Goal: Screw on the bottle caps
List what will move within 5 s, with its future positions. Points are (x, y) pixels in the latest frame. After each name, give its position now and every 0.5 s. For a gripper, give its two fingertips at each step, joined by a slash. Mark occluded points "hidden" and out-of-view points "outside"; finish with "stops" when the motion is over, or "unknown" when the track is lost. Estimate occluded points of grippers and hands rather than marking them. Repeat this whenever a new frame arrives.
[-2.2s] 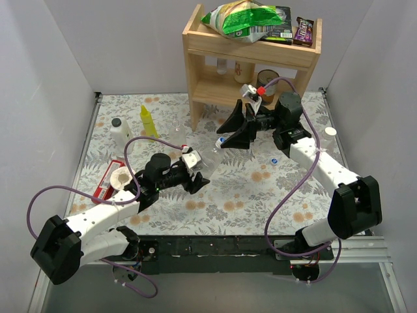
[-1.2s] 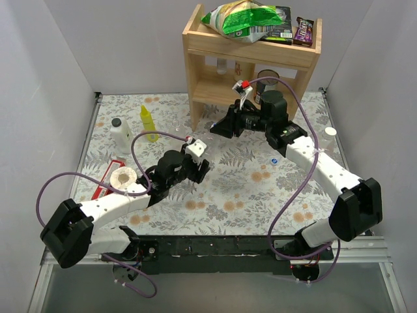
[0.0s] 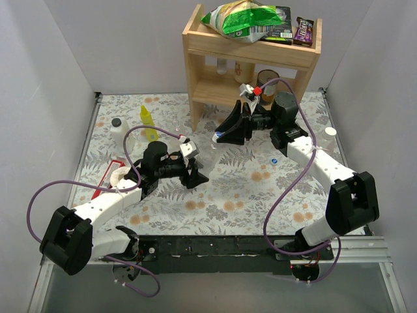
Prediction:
clear plastic bottle: (208, 156) (208, 152) (209, 147) (214, 147) (231, 153) (241, 147) (251, 140) (255, 137) stops
blue and white bottle cap: (218, 136) (216, 132) (215, 128) (220, 128) (234, 132) (244, 127) (253, 122) hidden hidden hidden (259, 117)
robot's left gripper: (204, 168)/(209, 178) (204, 165)/(209, 176) (204, 161)/(214, 169) (202, 159)/(213, 166) (201, 167)/(217, 182) (201, 174)/(215, 189) (201, 175)/(215, 191) (201, 176)/(215, 192) (202, 176)/(216, 191) (194, 161)/(209, 175) (113, 112)/(141, 113)
robot's right gripper: (217, 138)/(215, 130) (214, 134)/(214, 129) (213, 128)/(216, 125) (218, 129)/(223, 128) (229, 132)/(235, 128) (250, 127)/(255, 122) (253, 123)/(259, 119) (256, 119)/(262, 115) (254, 125)/(264, 118) (239, 112)/(253, 97) (190, 130)/(198, 114)

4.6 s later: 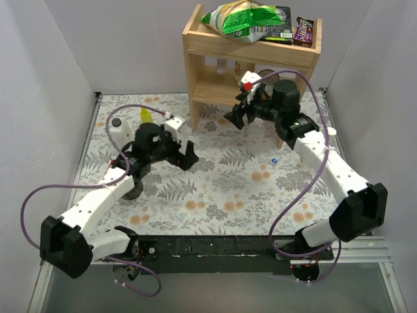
clear plastic bottle: (177, 134) (177, 134) (177, 134) (182, 133) (188, 135) (185, 141) stops
robot's left gripper: (181, 146)/(198, 158) (101, 115)/(128, 111) (107, 125)/(133, 121) (136, 140)/(157, 146) (172, 146)/(185, 161) (184, 145)/(194, 160) (187, 149)/(193, 159) (188, 156)/(193, 166) (187, 154)/(192, 164) (185, 155)/(191, 164) (184, 155)/(190, 163)
robot's right gripper: (225, 114)/(236, 98) (182, 133)/(189, 117) (164, 128)/(171, 115) (168, 122)/(171, 116) (180, 120)/(181, 112) (173, 127)/(174, 119) (171, 129)/(173, 117) (243, 125)/(254, 104) (277, 175)/(283, 160) (277, 165)/(283, 153) (273, 165)/(278, 156)

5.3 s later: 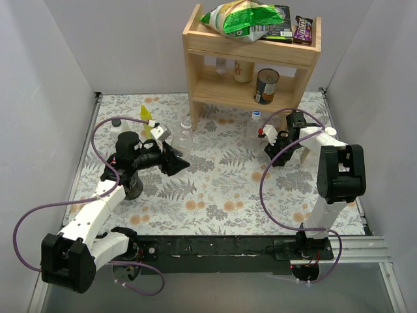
clear plastic bottle: (183, 141) (186, 150) (190, 162) (195, 175) (196, 175) (196, 175) (195, 171) (195, 169) (196, 172) (198, 177) (202, 186)
blue and white bottle cap: hidden hidden (251, 154) (217, 153) (213, 162) (214, 166) (215, 161) (215, 158) (214, 160) (214, 167) (218, 177)
robot's left gripper: (183, 155)/(189, 163) (183, 155)/(189, 163) (189, 169)/(192, 180) (194, 178)/(195, 191) (194, 179)/(195, 192) (196, 177)/(197, 190) (195, 173)/(197, 186) (191, 170)/(196, 183) (192, 173)/(197, 185) (194, 182)/(198, 194) (198, 188)/(199, 201)
robot's right gripper: (273, 165)/(277, 158) (274, 166)/(276, 162) (255, 159)/(257, 152) (215, 161)/(214, 153) (213, 167)/(211, 159) (215, 170)/(213, 162) (216, 169)/(214, 161) (213, 165)/(214, 158) (212, 169)/(214, 161) (220, 177)/(221, 163) (224, 181)/(216, 164)

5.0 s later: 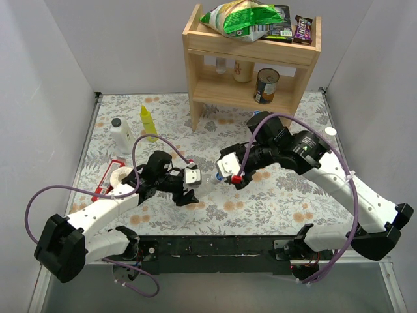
clear plastic bottle: (202, 186) (201, 186) (201, 186) (198, 178) (194, 168) (194, 168) (194, 168) (196, 172) (200, 181) (204, 189) (204, 188)
robot's left gripper: (198, 188)/(199, 201) (198, 189)/(199, 201) (199, 188)/(199, 201) (196, 183)/(198, 196) (188, 171)/(195, 181) (187, 168)/(194, 179) (186, 167)/(193, 178) (191, 169)/(198, 179) (199, 182)/(203, 193) (202, 192)/(203, 204) (203, 191)/(204, 203)
robot's right gripper: (224, 180)/(216, 162) (226, 190)/(215, 176) (222, 186)/(214, 176) (217, 179)/(212, 171) (206, 156)/(208, 151) (206, 156)/(209, 152) (207, 157)/(210, 153) (206, 164)/(211, 155) (219, 160)/(222, 143) (227, 188)/(217, 167) (225, 187)/(217, 172)

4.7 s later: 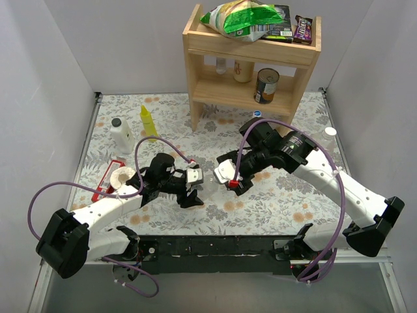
clear plastic bottle: (204, 188) (204, 188) (200, 180) (194, 166) (195, 167) (204, 179) (199, 174) (195, 169) (191, 164) (193, 168) (200, 183)
blue and white bottle cap: hidden hidden hidden hidden (209, 152) (218, 167) (213, 161) (207, 155) (202, 150) (199, 147) hidden
robot's left gripper: (203, 191)/(204, 203) (203, 190)/(204, 203) (197, 178)/(201, 190) (186, 168)/(193, 178) (191, 168)/(198, 178) (203, 185)/(205, 197) (204, 186)/(205, 198) (200, 177)/(204, 190) (187, 161)/(196, 170) (198, 177)/(202, 190) (204, 194)/(204, 206)
robot's right gripper: (227, 189)/(217, 171) (224, 185)/(217, 174) (217, 174)/(214, 167) (207, 158)/(209, 154) (217, 148)/(219, 134) (227, 179)/(216, 160) (223, 180)/(215, 168) (216, 172)/(212, 164) (198, 152)/(199, 146) (216, 159)/(215, 140) (221, 189)/(211, 172)

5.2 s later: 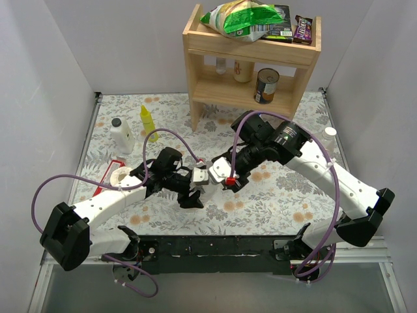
clear plastic bottle: (203, 189) (203, 188) (200, 180) (198, 166) (202, 178) (205, 185) (204, 184) (202, 179) (196, 168) (199, 168) (203, 173)
blue and white bottle cap: hidden hidden hidden (212, 154) (216, 168) (218, 176) (218, 175) (218, 174) hidden (210, 155) (212, 160)
robot's left gripper: (204, 194)/(204, 206) (204, 194)/(203, 207) (194, 181)/(199, 192) (188, 162)/(196, 172) (202, 180)/(205, 193) (205, 186)/(206, 199) (206, 186)/(206, 199) (204, 182)/(205, 195) (190, 167)/(197, 178) (198, 169)/(204, 181) (207, 176)/(210, 189)
robot's right gripper: (222, 189)/(212, 175) (219, 184)/(213, 176) (212, 171)/(210, 165) (209, 162)/(216, 153) (226, 164)/(221, 141) (225, 179)/(215, 162) (220, 182)/(212, 170) (216, 175)/(213, 167) (206, 157)/(208, 152) (223, 143)/(225, 131) (215, 160)/(211, 144)

